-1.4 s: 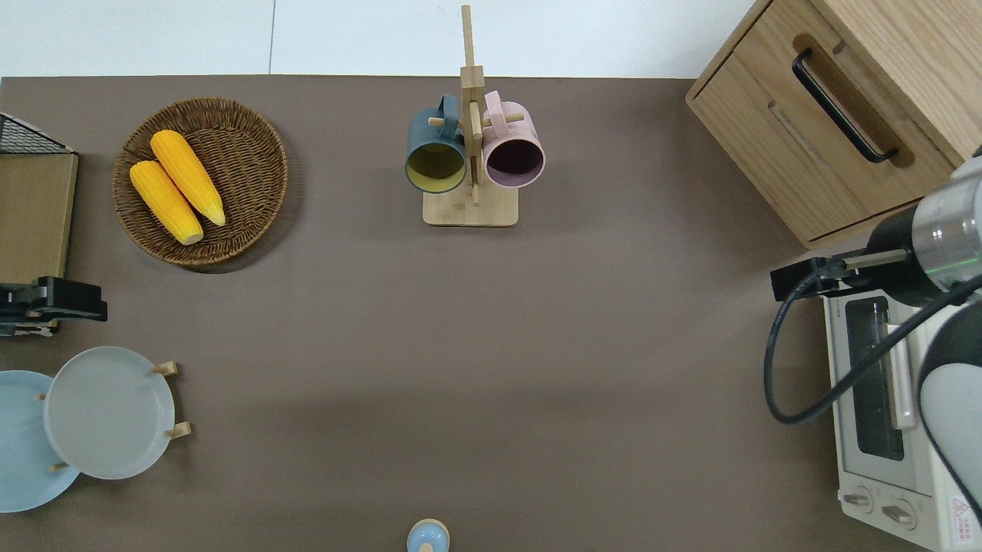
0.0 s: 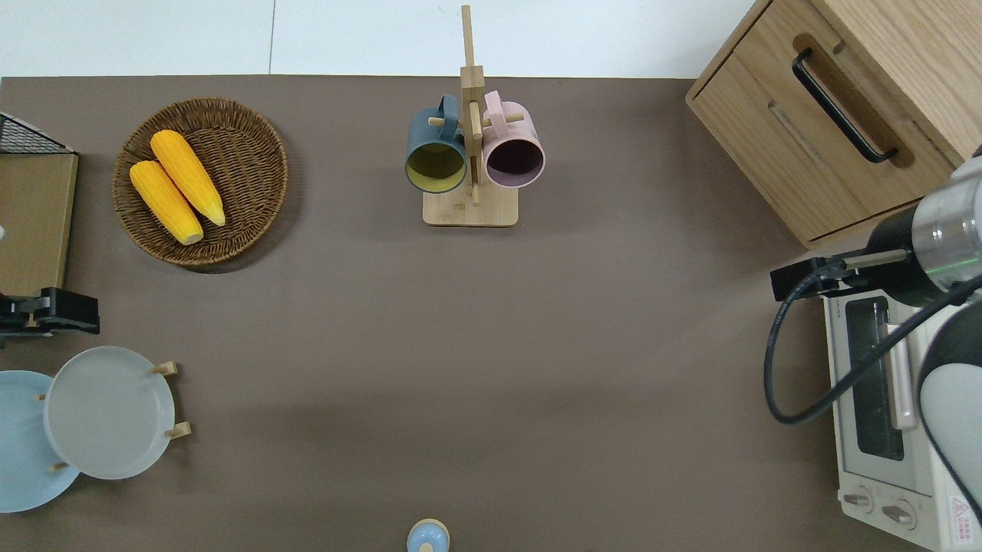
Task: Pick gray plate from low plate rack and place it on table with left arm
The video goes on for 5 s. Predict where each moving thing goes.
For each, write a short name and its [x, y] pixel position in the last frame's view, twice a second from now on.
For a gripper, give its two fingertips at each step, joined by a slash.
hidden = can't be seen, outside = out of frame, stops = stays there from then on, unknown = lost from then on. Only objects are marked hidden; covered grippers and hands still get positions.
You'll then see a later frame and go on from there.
gray plate: [109, 412] [109, 412] [109, 412] [109, 412] [108, 412] [103, 412] [99, 411] [88, 411] [86, 406] [136, 400] [193, 395]
robot's left gripper: [94, 329]/[5, 343] [79, 370]/outside [82, 406]/outside [83, 421]/[1, 427] [75, 433]/[24, 437] [62, 434]/[46, 436] [51, 428]/[41, 429] [33, 427]/[23, 429] [21, 424]/[11, 426] [79, 411]/[70, 413] [158, 398]/[150, 400]

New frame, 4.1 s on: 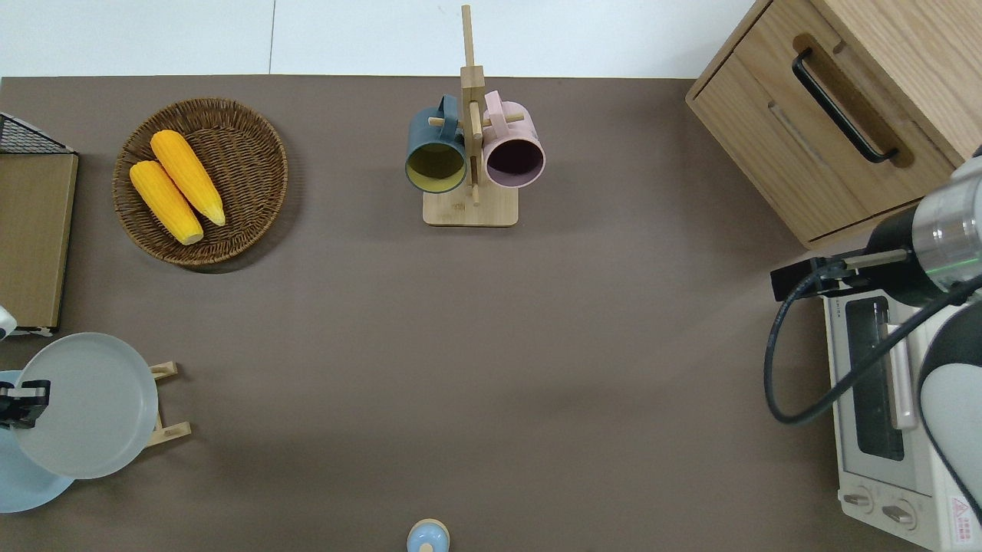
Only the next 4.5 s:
gray plate: [86, 405] [143, 399] [201, 394] [252, 390] [277, 393] [293, 396] stops
robot's left gripper: [30, 422]/[20, 424] [84, 410]/[75, 412] [170, 397]/[163, 399] [211, 418]/[204, 420] [230, 421]/[223, 423] [264, 414]/[220, 430] [251, 394]/[199, 411] [185, 361]/[118, 384] [136, 339]/[62, 364] [104, 341]/[20, 356]

